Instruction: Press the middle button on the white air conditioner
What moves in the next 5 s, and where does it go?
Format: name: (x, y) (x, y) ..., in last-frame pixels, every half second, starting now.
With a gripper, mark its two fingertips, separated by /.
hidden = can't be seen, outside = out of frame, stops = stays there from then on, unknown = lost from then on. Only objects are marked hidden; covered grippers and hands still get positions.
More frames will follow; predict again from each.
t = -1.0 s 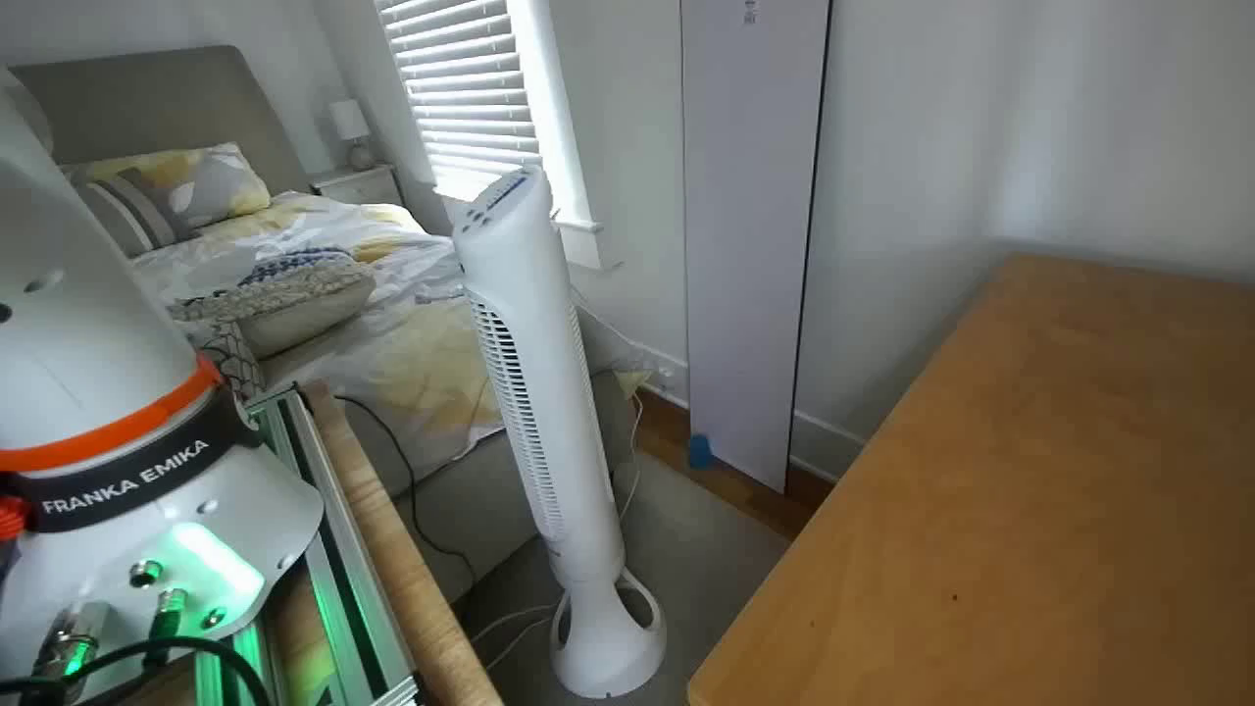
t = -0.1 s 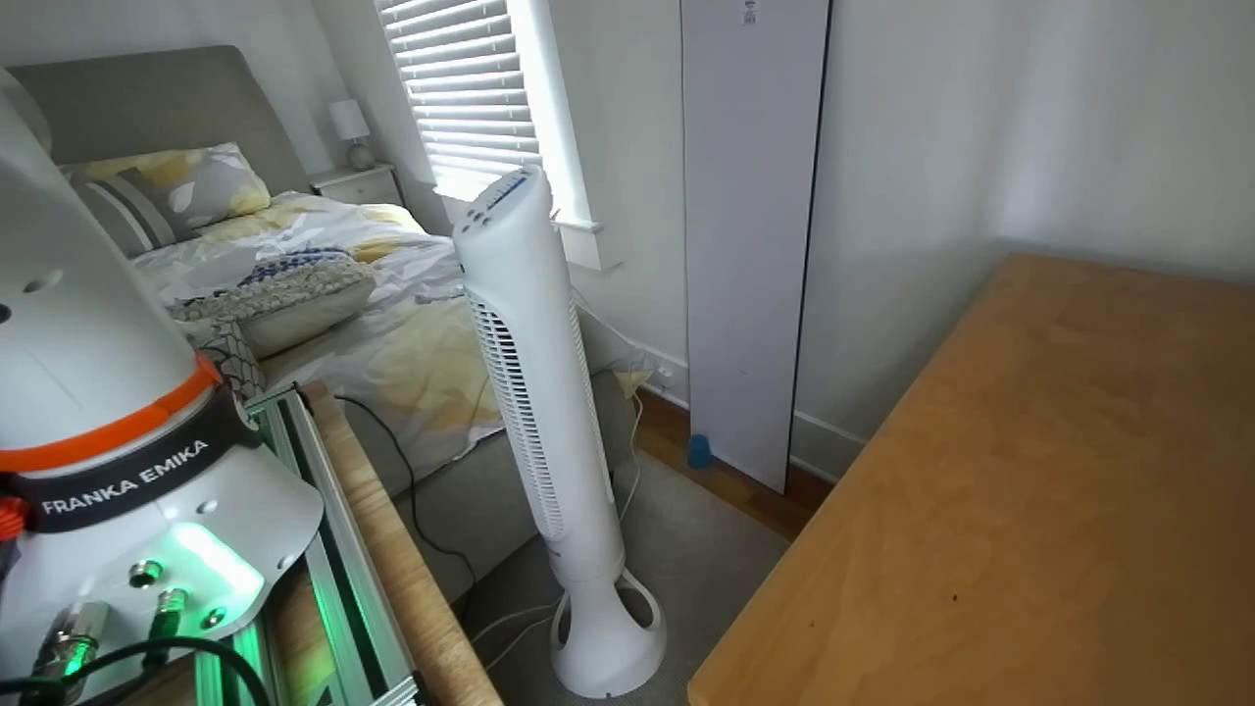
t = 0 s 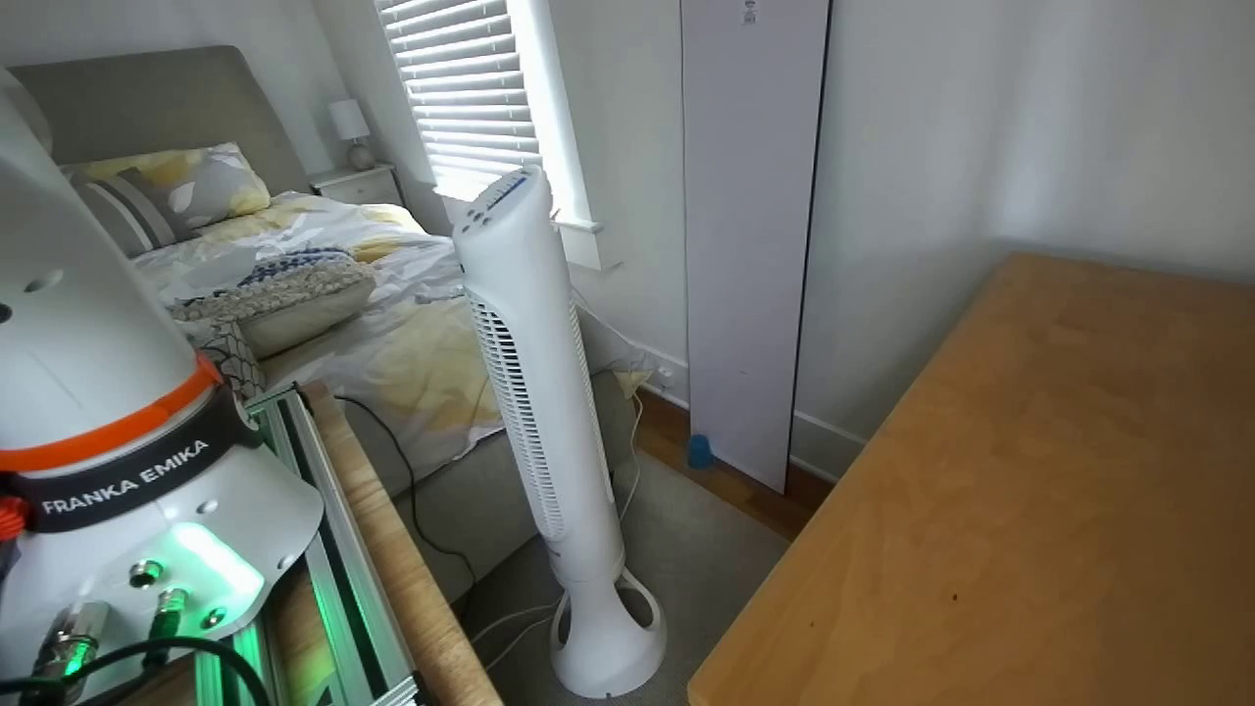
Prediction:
gripper: outside (438, 70)/(417, 70) (436, 153)/(430, 151) (435, 187)/(435, 186) (438, 190)/(438, 190) (453, 199)/(452, 199) (466, 205)/(466, 205) (462, 219)/(461, 219) (465, 222)/(464, 222) (469, 219)/(468, 219) (475, 215)/(475, 214)

